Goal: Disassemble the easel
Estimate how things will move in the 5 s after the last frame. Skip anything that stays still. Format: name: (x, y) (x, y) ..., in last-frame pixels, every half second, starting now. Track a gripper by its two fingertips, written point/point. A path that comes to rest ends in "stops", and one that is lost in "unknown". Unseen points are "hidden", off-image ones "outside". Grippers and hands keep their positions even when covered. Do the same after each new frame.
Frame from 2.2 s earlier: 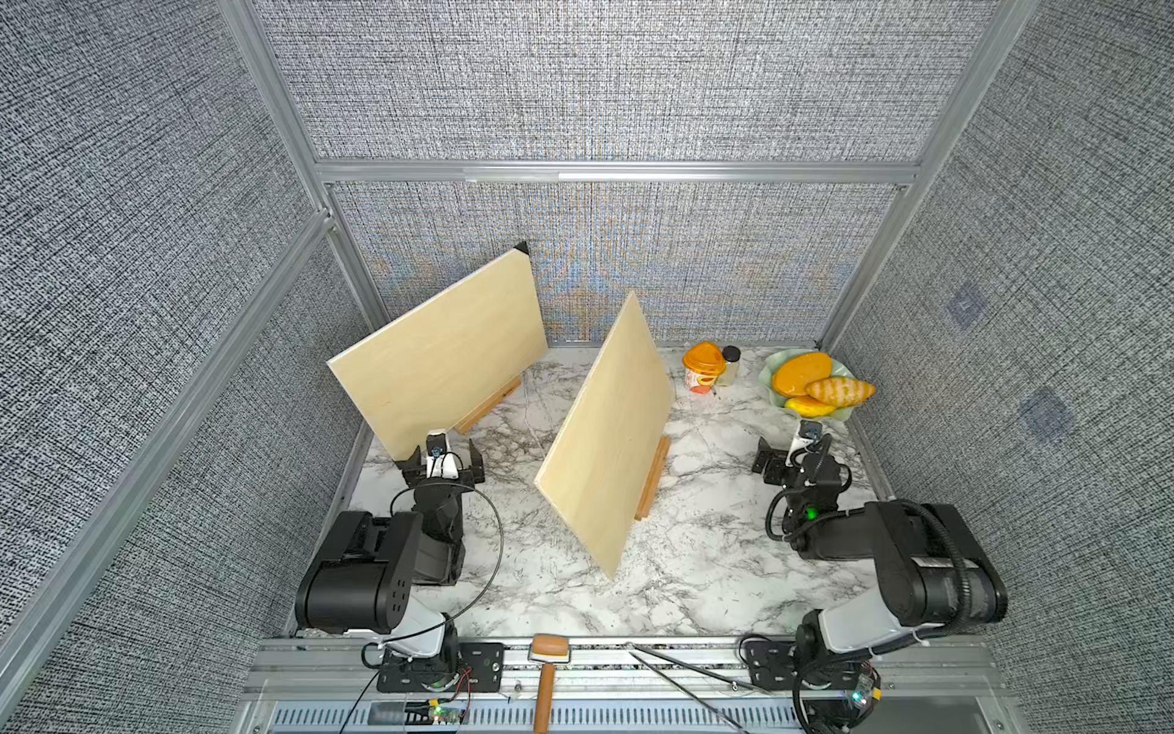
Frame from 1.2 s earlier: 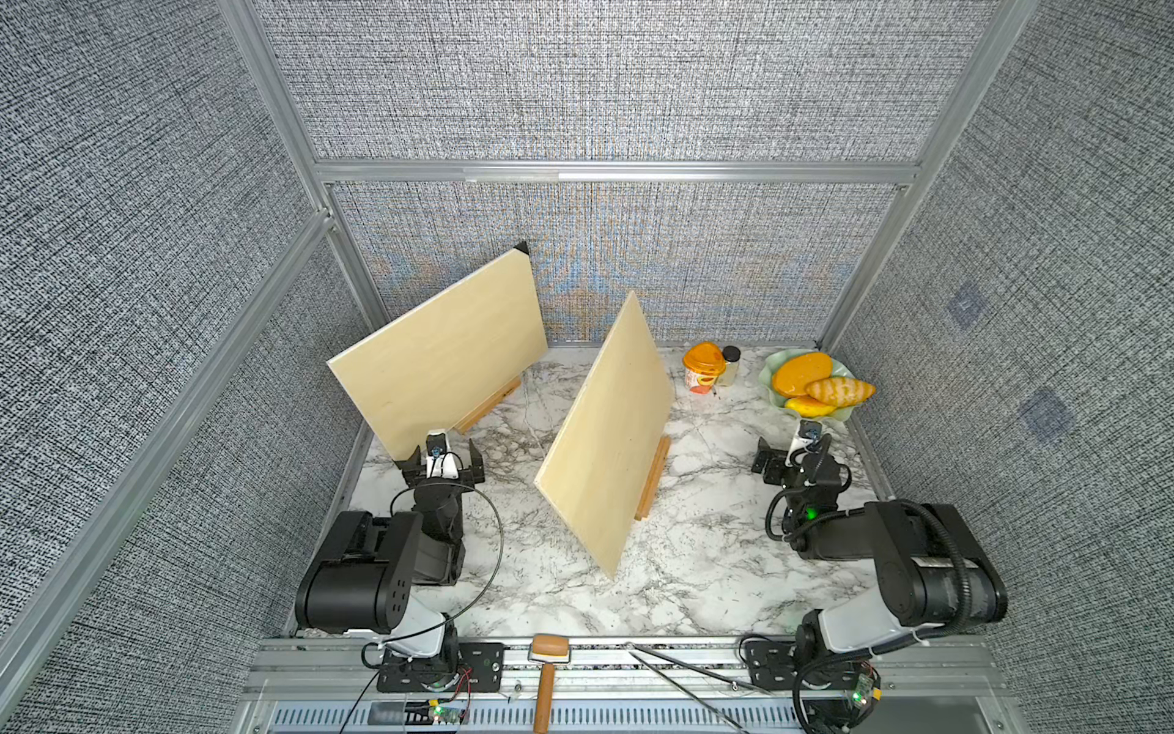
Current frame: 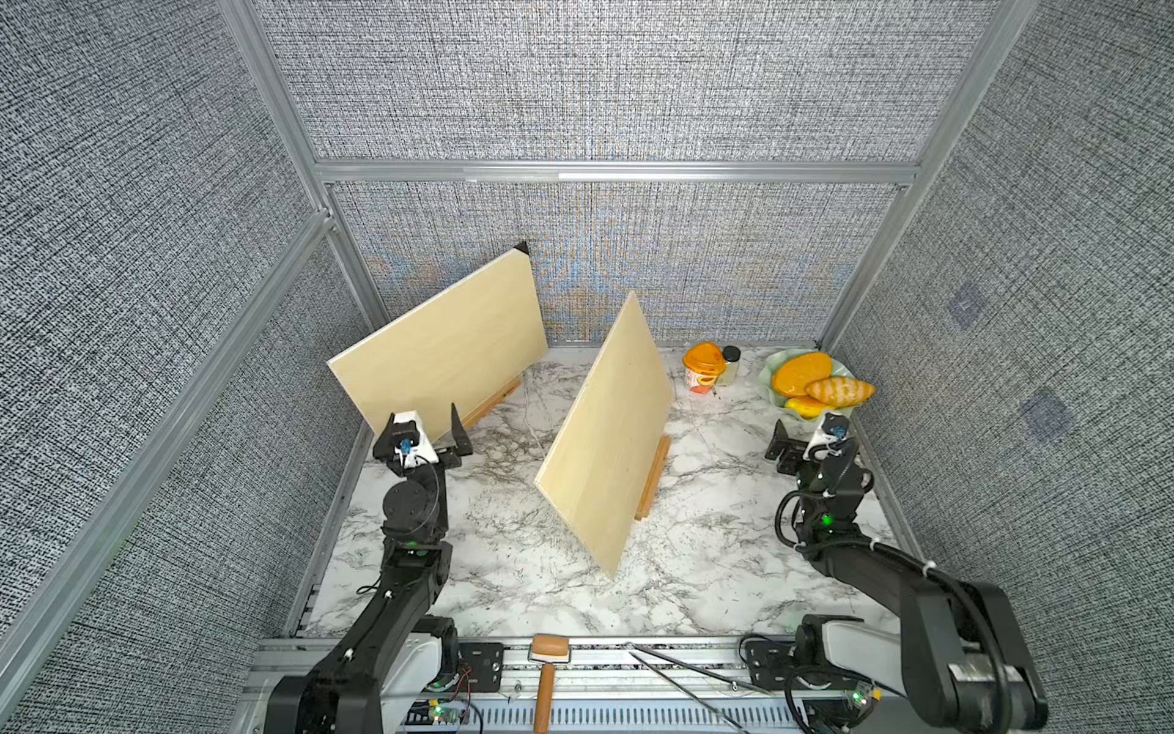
light plywood board: (611, 433) (611, 433) (611, 433) (611, 433) (608, 431) (603, 428) (595, 417) (591, 402) (601, 384) (645, 395) (697, 422)
small wooden easel: (624, 451) (624, 451) (624, 451) (624, 451) (621, 450) (616, 447) (609, 444) (603, 439) (599, 431) stops
robot's left gripper: (397, 415)/(453, 406) (459, 353)/(501, 362) (546, 348)/(570, 354) (579, 361)/(602, 365) (593, 376)/(606, 378) (593, 376)/(598, 377) (585, 366)/(589, 367) (573, 351)/(577, 351) (562, 346)/(565, 345) (609, 352)/(612, 352) (677, 369)/(679, 370)
robot's right gripper: (779, 422)/(827, 432) (726, 413)/(770, 421) (677, 451)/(715, 462) (676, 466)/(706, 479) (660, 465)/(670, 469) (651, 461)/(660, 464) (645, 460)/(654, 463) (646, 447)/(665, 453) (696, 421)/(718, 430) (738, 403)/(760, 415) (774, 419)/(808, 430)

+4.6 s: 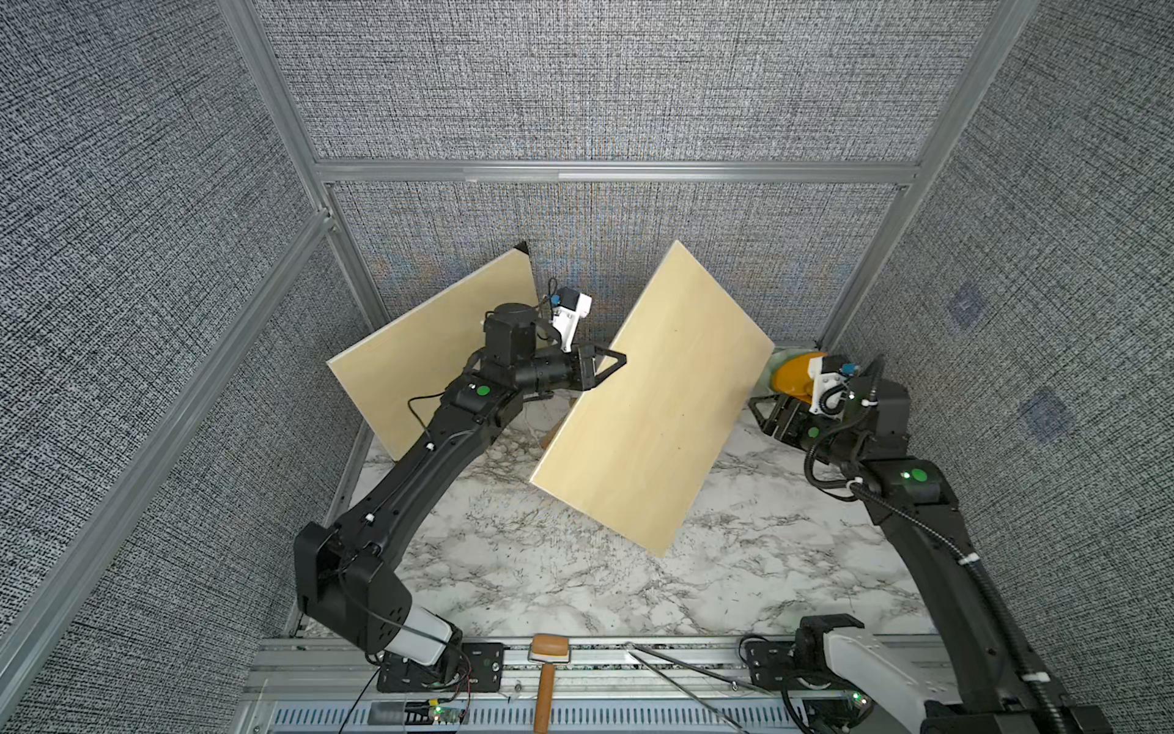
light plywood board: (655, 398) (708, 428) (710, 432) (700, 436) (691, 446) (688, 445) (689, 430) (687, 418) (690, 409) (699, 412) (698, 429)
robot's left gripper: (622, 357)/(625, 358) (687, 375)/(689, 376) (698, 391)/(700, 392) (664, 387)/(664, 390) (651, 382)/(652, 384) (648, 380)/(648, 383) (633, 357)/(637, 376) (534, 368)/(554, 383) (526, 418)/(542, 422) (557, 429)/(561, 429) (580, 434)/(580, 433)
robot's right gripper: (749, 402)/(774, 412) (779, 420)/(814, 431) (827, 357)/(863, 373) (807, 353)/(828, 356) (780, 368)/(782, 364) (780, 368)/(779, 367) (786, 351)/(785, 351) (787, 345)/(787, 345) (797, 338)/(796, 339) (821, 339)/(820, 340) (819, 354)/(819, 356)

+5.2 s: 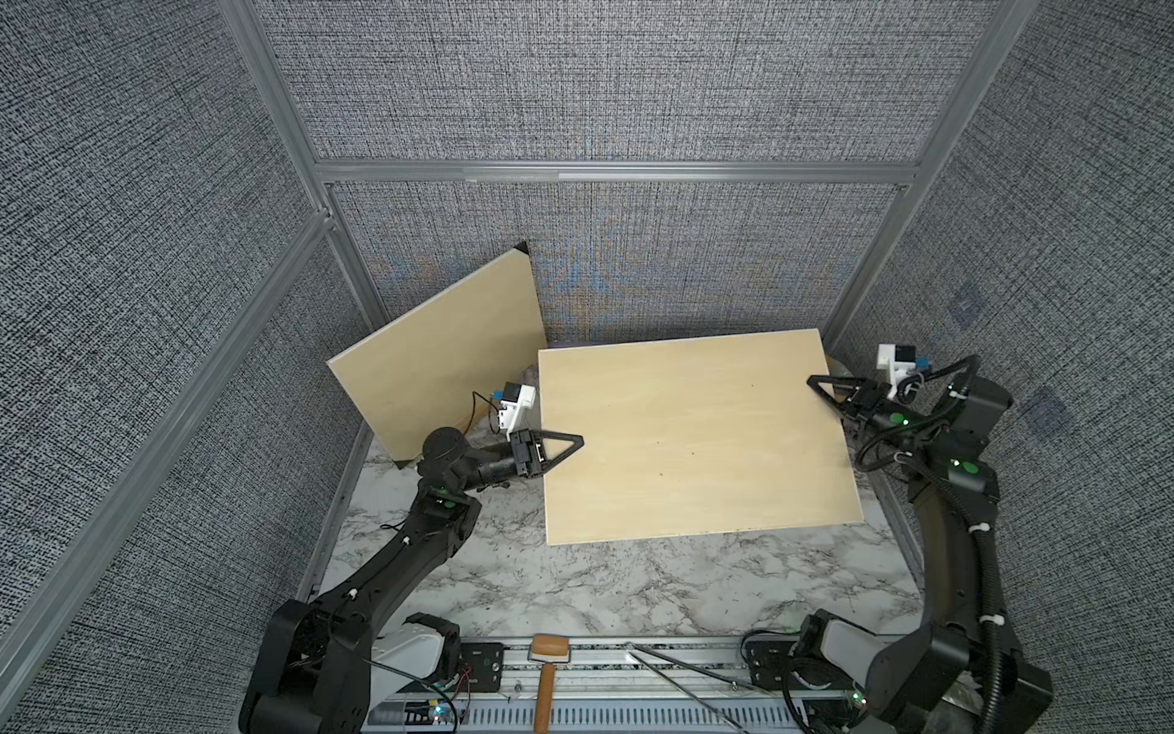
light plywood board: (697, 437) (693, 473) (686, 494) (695, 500) (709, 502) (726, 512) (758, 525) stops
small wooden easel: (596, 426) (596, 426) (596, 426) (596, 426) (600, 426) (600, 426) (600, 426) (600, 426) (607, 426) (638, 427) (649, 426)
robot's left gripper: (583, 442)/(583, 441) (595, 468)/(596, 467) (611, 484)/(612, 483) (620, 488)/(622, 487) (634, 487)/(637, 486) (654, 491)/(657, 490) (686, 512)/(688, 510) (693, 514)/(695, 512) (669, 526)/(673, 523) (690, 518)/(693, 515) (666, 531)/(678, 525)
robot's right gripper: (809, 379)/(809, 386) (792, 432)/(796, 442) (785, 475)/(793, 487) (786, 489)/(799, 507) (823, 479)/(848, 505) (815, 478)/(837, 503) (795, 484)/(814, 508) (773, 480)/(793, 500) (742, 478)/(763, 495) (747, 472)/(770, 489) (730, 469)/(753, 484)

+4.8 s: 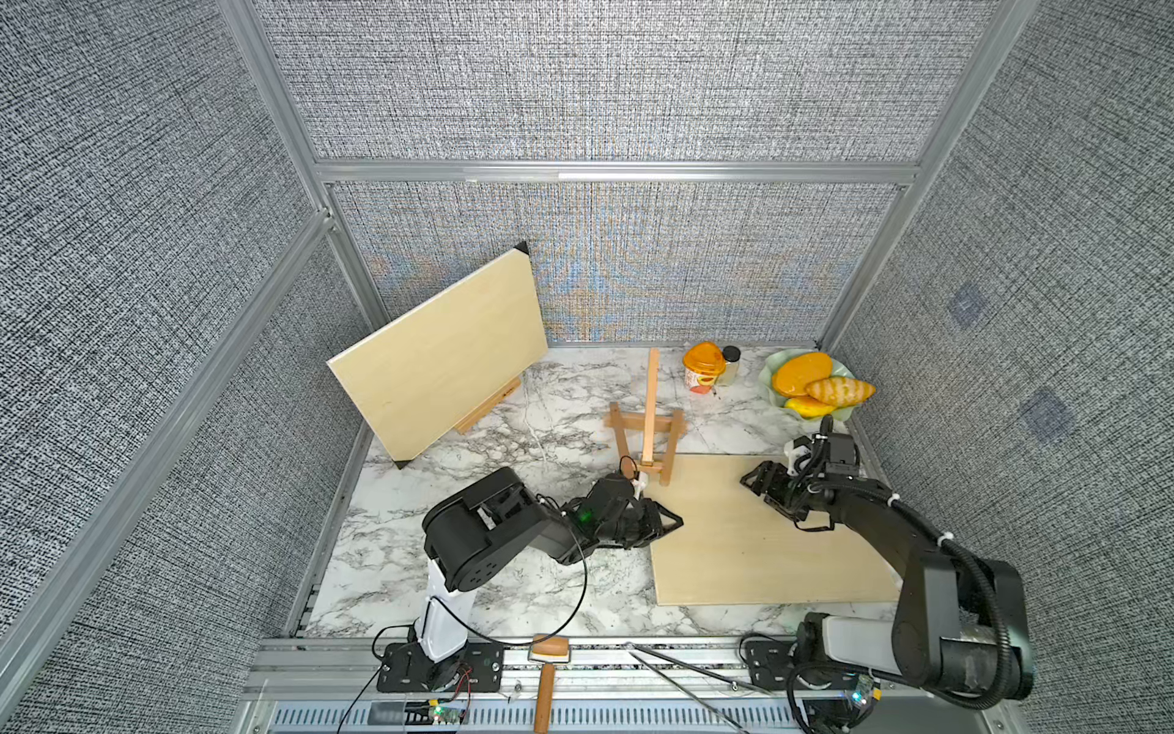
small wooden easel: (648, 429) (651, 422) (649, 423) (648, 424) (647, 415) (645, 405) (648, 396) (657, 384) (653, 374) (627, 418) (618, 421)
robot's left gripper: (673, 529)/(682, 524) (665, 531)/(677, 526) (662, 532)/(675, 526) (663, 532)/(676, 526) (663, 533)/(676, 526) (662, 532)/(678, 525) (644, 527)/(667, 517) (614, 489)/(645, 484) (580, 446)/(615, 462) (605, 423)/(635, 455) (610, 437)/(635, 458)
robot's right gripper: (741, 481)/(763, 498) (700, 458)/(727, 457) (692, 481)/(715, 452) (672, 480)/(683, 447) (663, 471)/(667, 441) (653, 441)/(653, 438) (647, 424)/(649, 420) (650, 400)/(654, 396) (661, 374)/(666, 372) (641, 408)/(646, 406) (629, 417)/(634, 415)

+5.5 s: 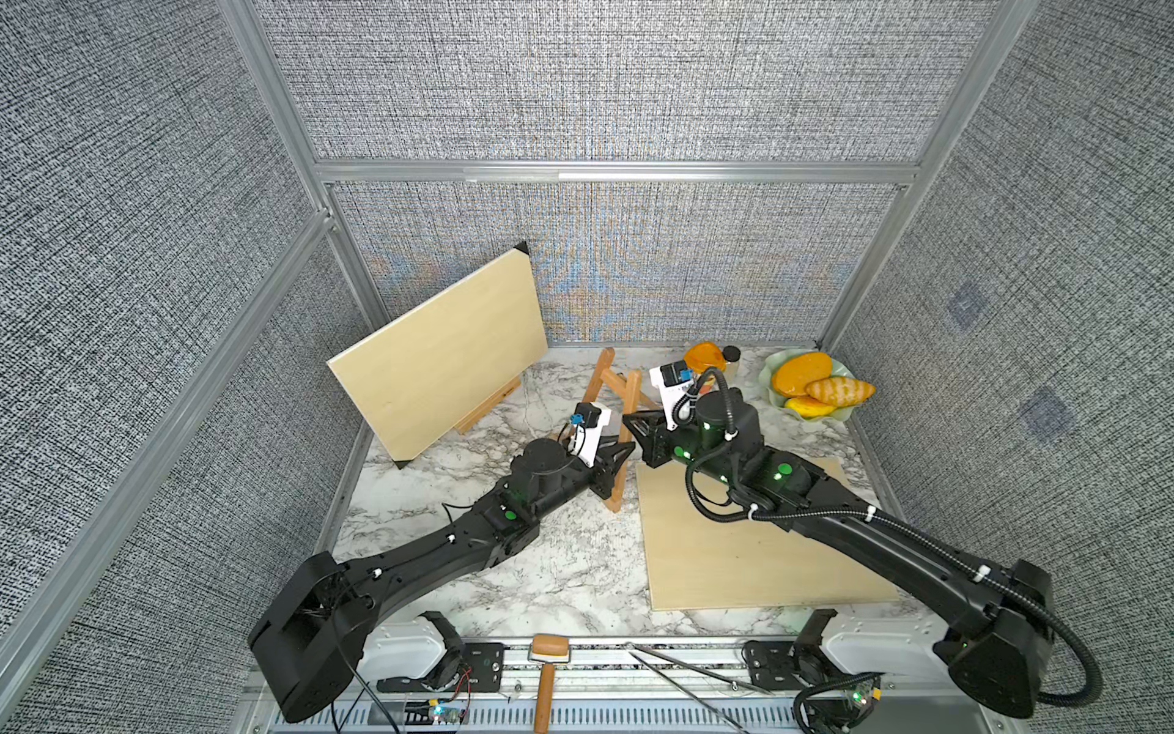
small wooden easel: (609, 424) (602, 431) (572, 431) (586, 436) (600, 440) (609, 429) (615, 421) (616, 412) (618, 393) (629, 376) (648, 395)
robot's left gripper: (628, 442)/(633, 445) (621, 447)/(628, 453) (597, 451)/(605, 458) (607, 467)/(613, 475) (622, 463)/(628, 471) (630, 452)/(636, 460) (635, 443)/(642, 451) (635, 433)/(641, 440) (632, 401)/(640, 406) (647, 377)/(655, 377) (667, 386)/(674, 384)
robot's right gripper: (624, 417)/(628, 416) (623, 417)/(640, 410) (703, 385)/(730, 384) (678, 402)/(700, 406) (646, 418)/(665, 421) (632, 420)/(650, 423) (619, 421)/(635, 425) (629, 412)/(642, 416) (700, 404)/(723, 411) (723, 436)/(751, 446) (727, 460)/(751, 473)

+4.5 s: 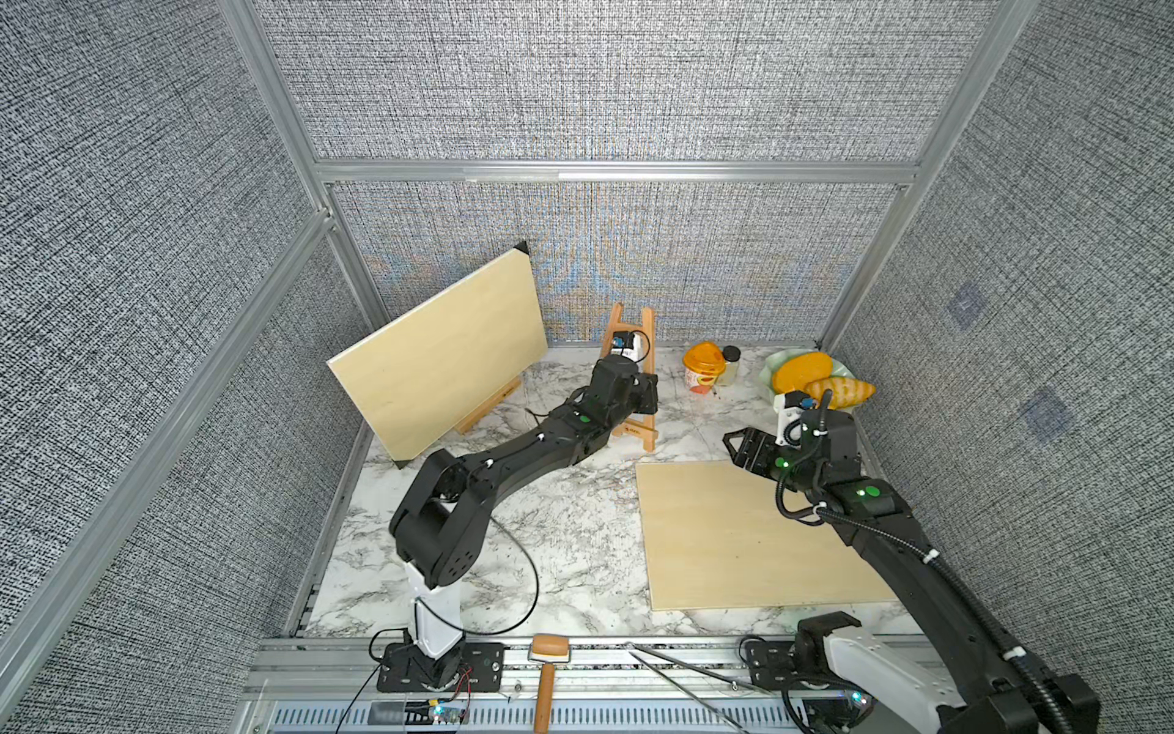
small wooden easel: (629, 376) (649, 396) (656, 400) (661, 410) stops
robot's left gripper: (648, 377)/(657, 377) (668, 386)/(675, 385) (672, 391)/(679, 387) (678, 387)/(690, 380) (648, 354)/(666, 351) (491, 296)/(536, 298) (388, 277)/(441, 288) (406, 273)/(448, 285) (434, 296)/(462, 304) (440, 298)/(463, 306) (443, 301)/(465, 309)
robot's right gripper: (724, 437)/(751, 448) (727, 459)/(751, 472) (728, 462)/(752, 476) (726, 455)/(749, 468) (716, 441)/(741, 452) (641, 435)/(669, 435) (551, 452)/(579, 444) (535, 466)/(561, 456) (541, 469)/(567, 459) (550, 463)/(576, 454) (559, 456)/(585, 448)

